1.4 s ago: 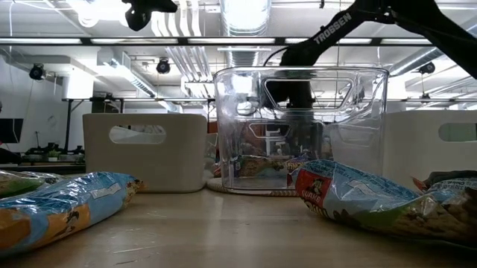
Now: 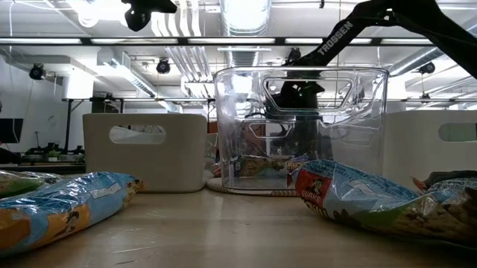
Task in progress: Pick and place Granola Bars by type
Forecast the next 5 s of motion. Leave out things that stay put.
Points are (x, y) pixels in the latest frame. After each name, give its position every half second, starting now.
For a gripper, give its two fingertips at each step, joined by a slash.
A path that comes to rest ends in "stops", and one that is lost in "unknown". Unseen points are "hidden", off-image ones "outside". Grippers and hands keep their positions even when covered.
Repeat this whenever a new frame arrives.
blue granola bar with red end: hidden hidden (317, 60) (312, 43) (287, 28) (239, 33) (195, 36) (181, 59) (176, 80) (179, 83) (181, 86)
robot's left gripper: (176, 10)/(176, 10) (176, 10)/(176, 10) (176, 10)/(176, 10) (176, 10)/(176, 10) (176, 10)/(176, 10) outside stops
robot's right gripper: (310, 175)/(317, 175) (310, 167)/(312, 167) (301, 96)/(302, 97) (307, 40)/(309, 42) (267, 29)/(268, 32) (226, 37)/(227, 40) (187, 40)/(188, 43) (174, 67)/(175, 69) (172, 84)/(172, 86) (175, 88)/(175, 90) (177, 91)/(178, 93)

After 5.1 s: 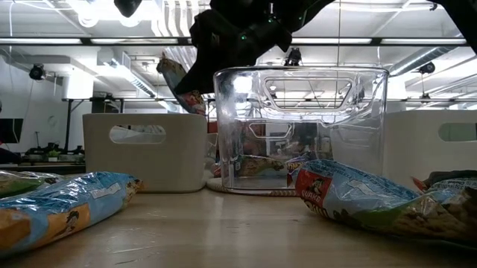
robot's left gripper: outside outside outside outside outside outside outside outside outside outside (166, 8)/(166, 8)
robot's right gripper: (177, 92)/(178, 93) (188, 100)/(189, 105) (185, 93)/(186, 99) (187, 77)/(188, 78) (213, 54)/(213, 54) (223, 31)/(223, 31) (259, 49)/(259, 49) (274, 62)/(274, 62) (272, 56)/(272, 56) stops

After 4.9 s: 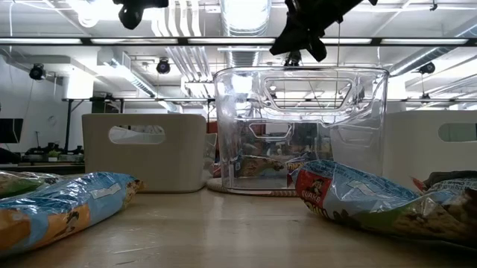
robot's left gripper: (168, 5)/(168, 5) (161, 10)/(161, 10) (164, 26)/(164, 26) (174, 35)/(175, 34) (185, 42)/(188, 32) (184, 69)/(174, 67) (184, 110)/(171, 110) (187, 125)/(175, 124) (177, 122)/(185, 121) (168, 122)/(187, 121) (163, 137)/(182, 137)

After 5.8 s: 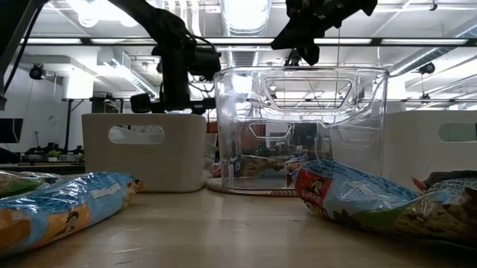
robot's left gripper: (171, 142)/(190, 141) (169, 154)/(188, 154) (167, 167)/(186, 167) (168, 169)/(187, 169) (168, 169)/(187, 169) (166, 170)/(184, 171) (167, 172)/(183, 172) (171, 172)/(181, 172) (174, 172)/(181, 172) (176, 156)/(183, 156) (190, 117)/(196, 116)

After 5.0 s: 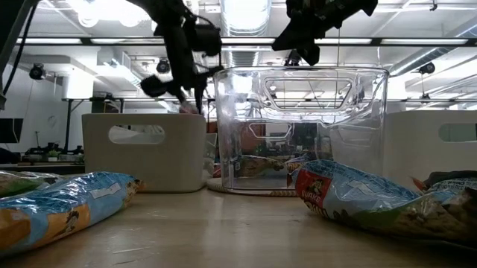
blue granola bar with red end: (189, 112) (194, 68) (189, 58) (182, 78) (176, 103) (175, 110) hidden hidden hidden hidden hidden
robot's left gripper: (191, 114)/(198, 113) (209, 70)/(213, 64) (190, 63)/(189, 56) (192, 86)/(190, 81) (177, 111)/(176, 107) (177, 117)/(176, 115) (177, 119)/(175, 114) (184, 81)/(184, 79) outside outside outside
robot's right gripper: (272, 48)/(272, 48) (277, 40)/(277, 40) stops

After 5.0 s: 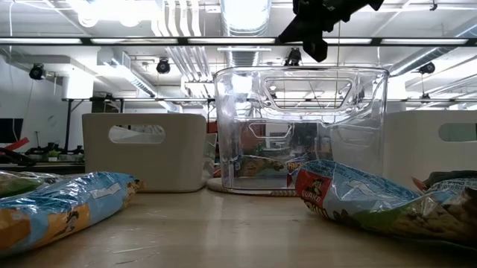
green and blue granola bar: (22, 183) (22, 183) (22, 183) (22, 183) (22, 183) (22, 183) (22, 183) (22, 183) (22, 183) (14, 186) (8, 184)
robot's left gripper: outside outside outside outside outside (95, 33)/(5, 20) (84, 122)/outside (51, 157)/outside (47, 179)/outside (32, 203)/outside (22, 213)/outside
robot's right gripper: (279, 40)/(279, 40) (281, 43)/(281, 43) (282, 43)/(282, 43) (283, 47)/(283, 47) (283, 48)/(283, 48) (285, 50)/(285, 50) stops

